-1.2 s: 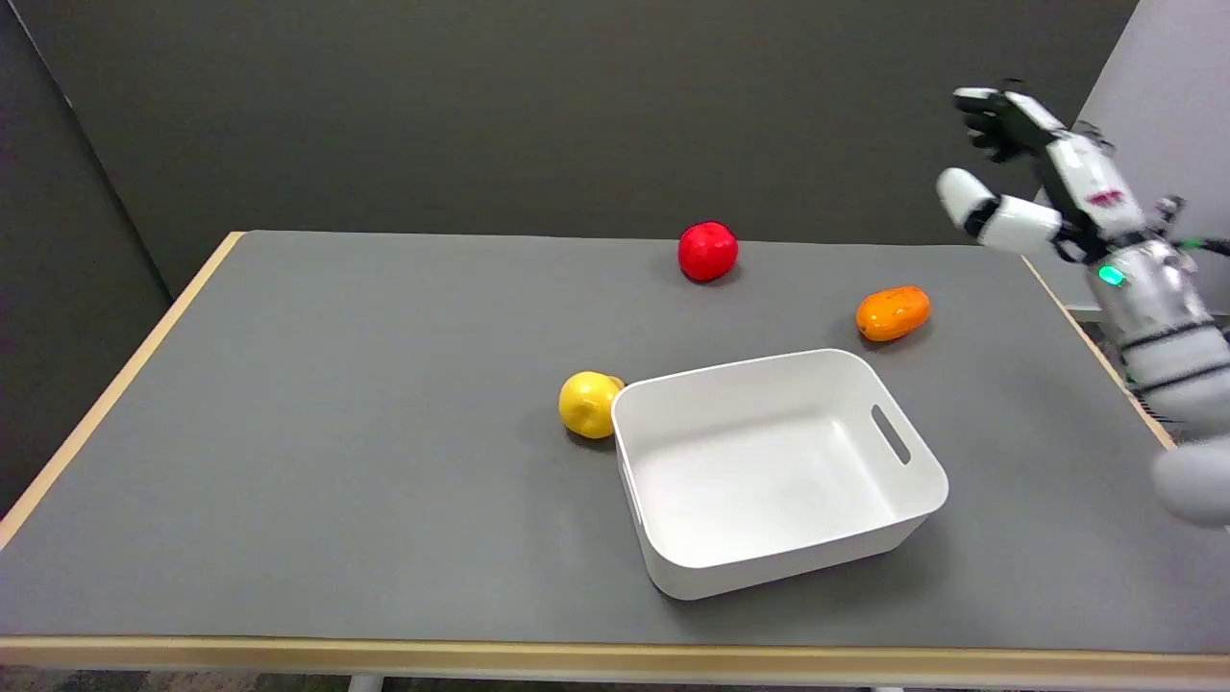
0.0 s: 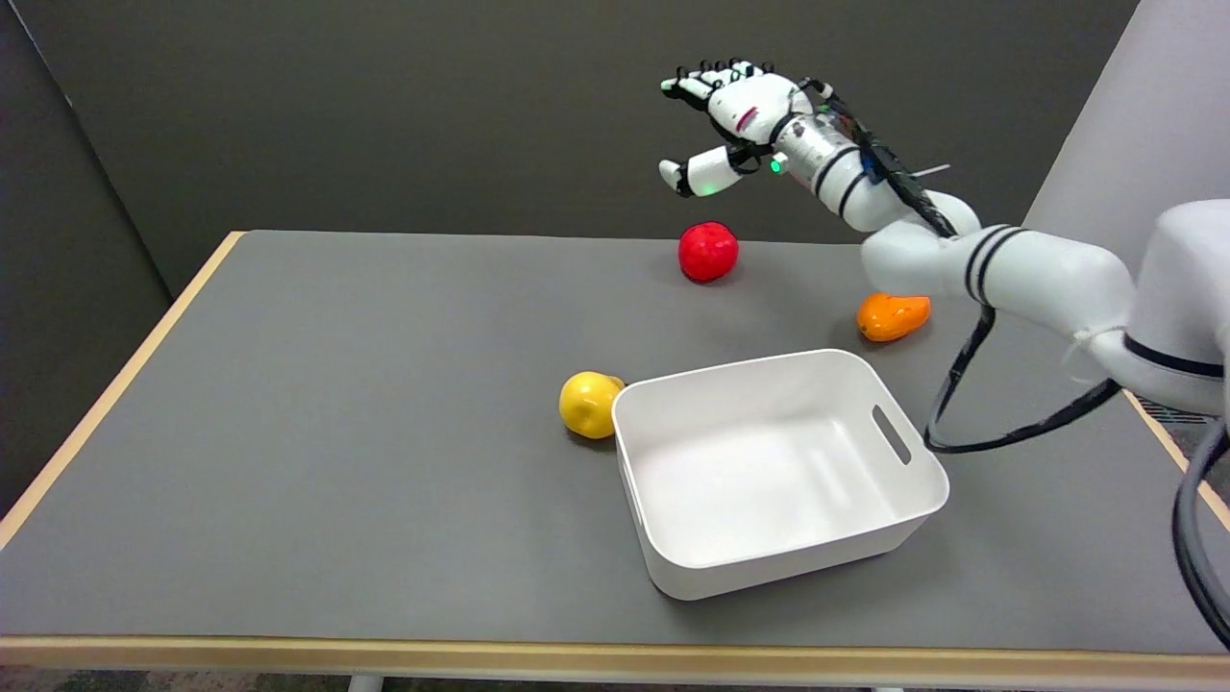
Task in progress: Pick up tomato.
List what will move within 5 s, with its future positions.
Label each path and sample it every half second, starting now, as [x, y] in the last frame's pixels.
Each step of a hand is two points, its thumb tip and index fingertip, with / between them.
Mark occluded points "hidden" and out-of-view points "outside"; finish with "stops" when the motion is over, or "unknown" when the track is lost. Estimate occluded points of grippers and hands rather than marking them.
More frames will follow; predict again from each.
white five-fingered robot hand: [665, 167]/[665, 85] [661, 200]/[663, 126] [660, 228]/[664, 161] [652, 237]/[659, 174] [654, 240]/[665, 179] [665, 250]/[679, 191] [668, 261]/[681, 203] [670, 269]/[680, 210] [673, 276]/[679, 217] [680, 284]/[681, 222] [683, 278]/[680, 210]

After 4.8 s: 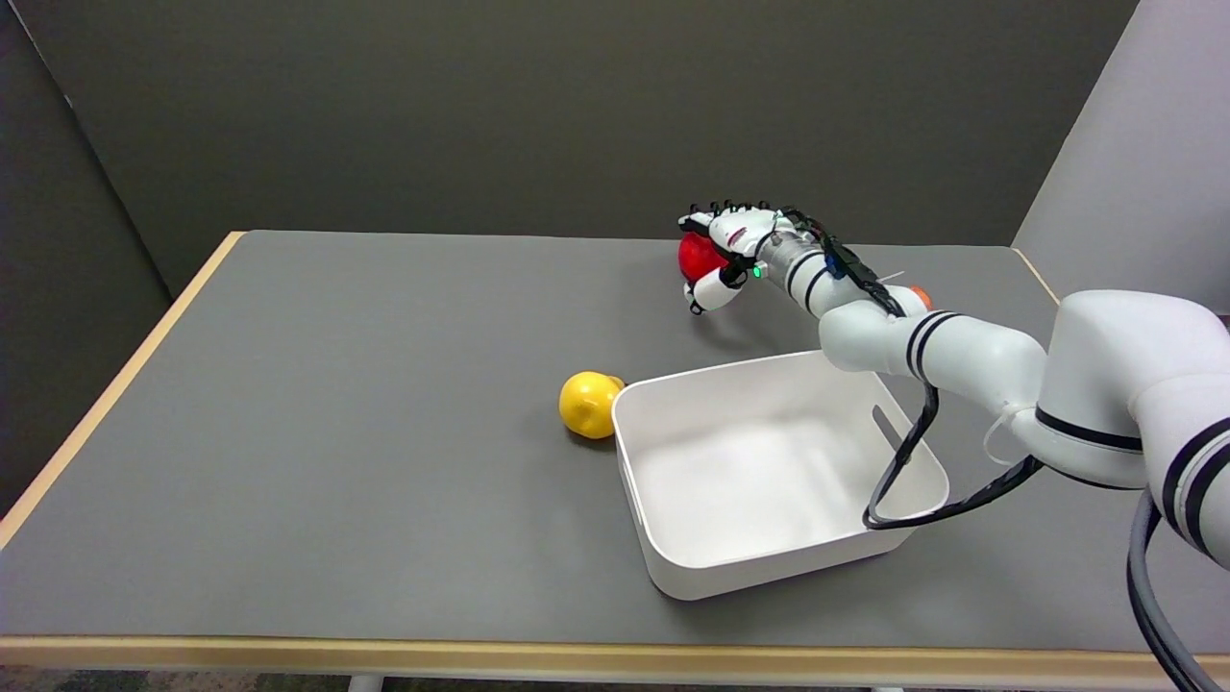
red tomato: [707, 256] [707, 254] [706, 255] [704, 257] [723, 267] [732, 267] [730, 267] [729, 266] [721, 268] stops
white five-fingered robot hand: [688, 288]/[682, 221] [676, 263]/[676, 194] [678, 272]/[676, 199] [679, 281]/[675, 203] [680, 281]/[671, 198] [673, 256]/[671, 169] [682, 250]/[690, 177] [695, 274]/[703, 207] [693, 289]/[696, 222] [696, 300]/[690, 235] [700, 302]/[698, 240]

